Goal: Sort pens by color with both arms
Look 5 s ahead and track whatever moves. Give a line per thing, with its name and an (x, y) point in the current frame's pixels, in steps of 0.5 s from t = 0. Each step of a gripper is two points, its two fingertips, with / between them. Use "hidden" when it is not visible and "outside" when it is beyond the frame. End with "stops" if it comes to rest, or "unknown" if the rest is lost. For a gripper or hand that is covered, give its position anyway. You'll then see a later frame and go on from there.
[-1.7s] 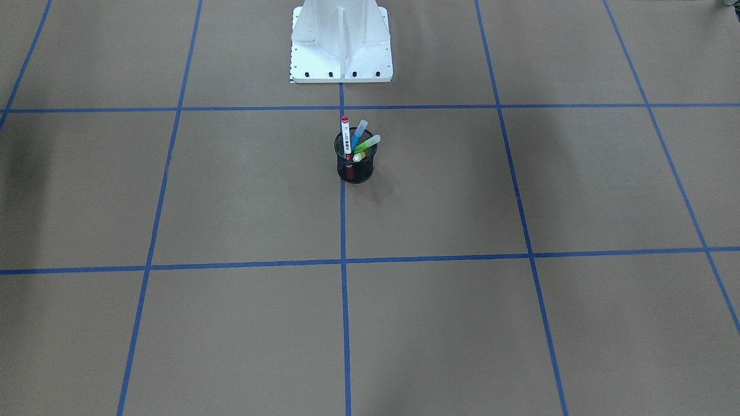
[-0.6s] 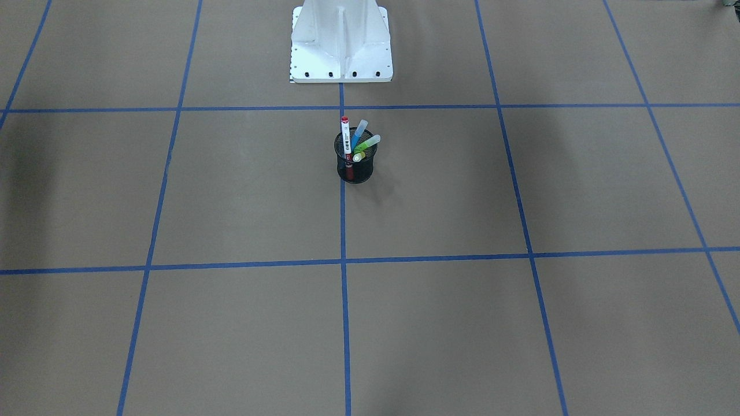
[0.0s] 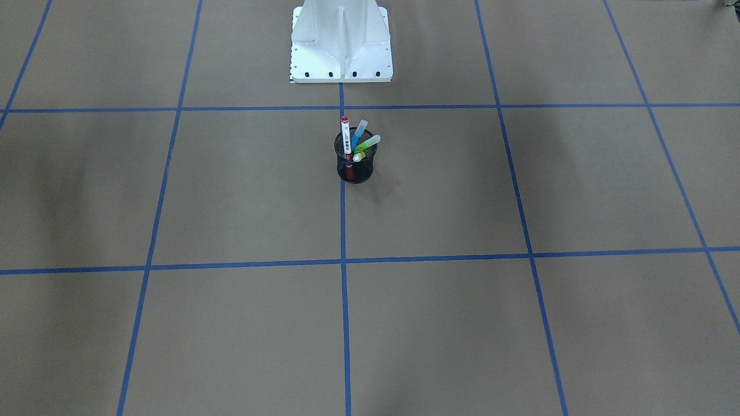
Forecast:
robot's right gripper: outside (62, 233)/(6, 235) (153, 205)/(93, 212) (244, 182)/(187, 196) (319, 151)/(268, 171) (368, 147)/(323, 171) (387, 145)/(347, 171) (395, 130)/(351, 147) (386, 134)/(339, 140) (380, 134)/(336, 135) (390, 124)/(348, 120)

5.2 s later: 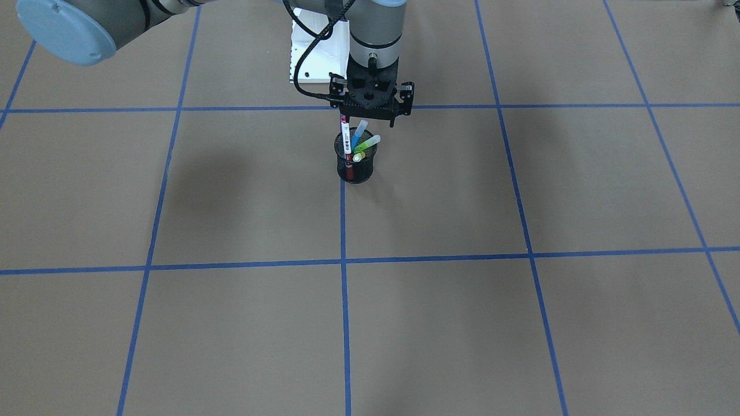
robot's right gripper: (391, 125)/(351, 120) (389, 123)/(354, 114) (380, 129)/(349, 116) (377, 129)/(349, 115) (376, 124)/(352, 112) (373, 125)/(350, 113) stops

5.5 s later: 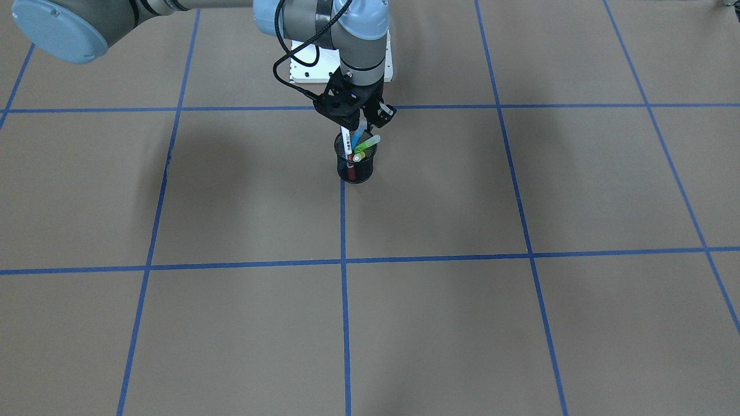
blue pen: (355, 146) (355, 146) (355, 146) (355, 144) (352, 129) (344, 109) (328, 104) (308, 150) (288, 198) (283, 231) (302, 244)
robot's left gripper: outside outside outside outside outside outside outside outside/(735, 150) outside/(705, 154) (678, 162)/(633, 153) (620, 162)/(576, 155)
robot's right gripper: (370, 130)/(356, 122) (368, 131)/(356, 124) (365, 132)/(358, 128) (367, 127)/(361, 123) (364, 109)/(357, 106) (357, 87)/(350, 84) (341, 81)/(334, 78) (313, 106)/(305, 103) (286, 162)/(277, 161) (293, 219)/(284, 218) (320, 236)/(312, 235)

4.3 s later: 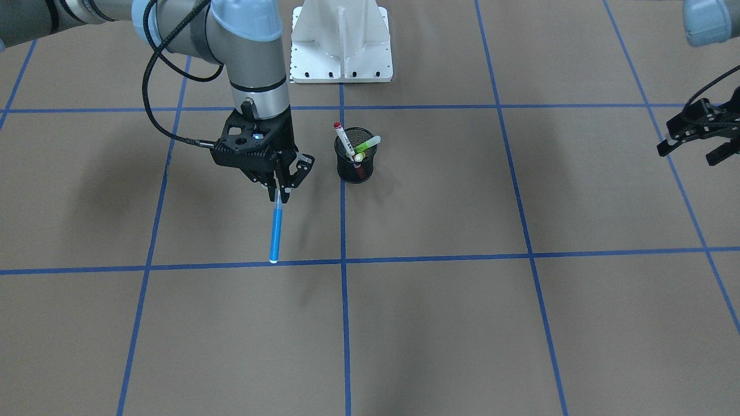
blue pen: (276, 226) (294, 239) (313, 252) (318, 255) stops
robot's left gripper: (708, 161)/(662, 152) (636, 162)/(591, 155) (614, 162)/(570, 155) (605, 160)/(561, 155) (537, 140)/(498, 148) (474, 104)/(442, 129) (430, 84)/(402, 115) (399, 114)/(363, 139) (379, 126)/(343, 147) (361, 118)/(328, 141) (358, 124)/(330, 143)
robot's right gripper: (285, 201)/(276, 200) (313, 234)/(304, 234) (324, 233)/(315, 232) (329, 232)/(296, 231) (303, 224)/(257, 229) (270, 214)/(224, 222) stops

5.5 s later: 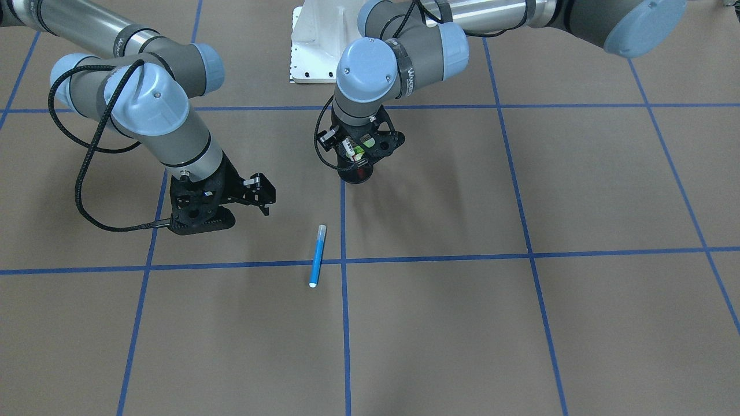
white marker with red cap: (349, 150) (349, 150) (349, 150) (349, 150) (350, 150) (351, 147) (354, 133) (352, 127) (362, 179) (372, 226) (364, 237)
robot's left gripper: (355, 129)/(332, 144) (352, 127)/(331, 141) (348, 124)/(329, 136) (345, 126)/(331, 134) (345, 127)/(334, 134) (342, 126)/(335, 130) (342, 106)/(336, 110) (340, 92)/(333, 95) (358, 124)/(349, 125) (377, 194)/(368, 193) (378, 239)/(369, 238)

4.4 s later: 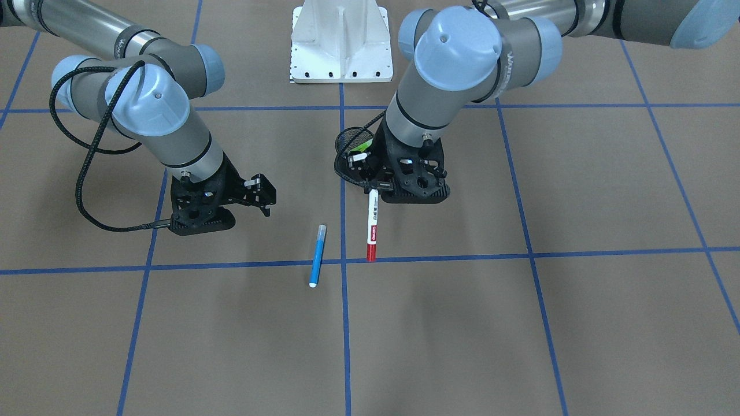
white marker with red cap: (372, 225) (365, 236) (357, 246) (350, 255) (344, 252) stops
robot's left gripper: (375, 188)/(366, 188) (380, 235)/(371, 234) (366, 240)/(357, 238) (358, 228)/(350, 226) (367, 225)/(332, 219) (415, 228)/(369, 222) (486, 219)/(439, 212) (528, 223)/(479, 214) (562, 228)/(510, 217) (593, 226)/(539, 216) (617, 221)/(562, 211)
robot's right gripper: (266, 214)/(220, 221) (267, 213)/(221, 220) (265, 215)/(219, 222) (263, 217)/(216, 224) (267, 215)/(220, 222) (299, 212)/(251, 212) (328, 205)/(284, 195) (347, 188)/(310, 166) (361, 159)/(324, 139) (355, 152)/(327, 123) (366, 150)/(342, 120)

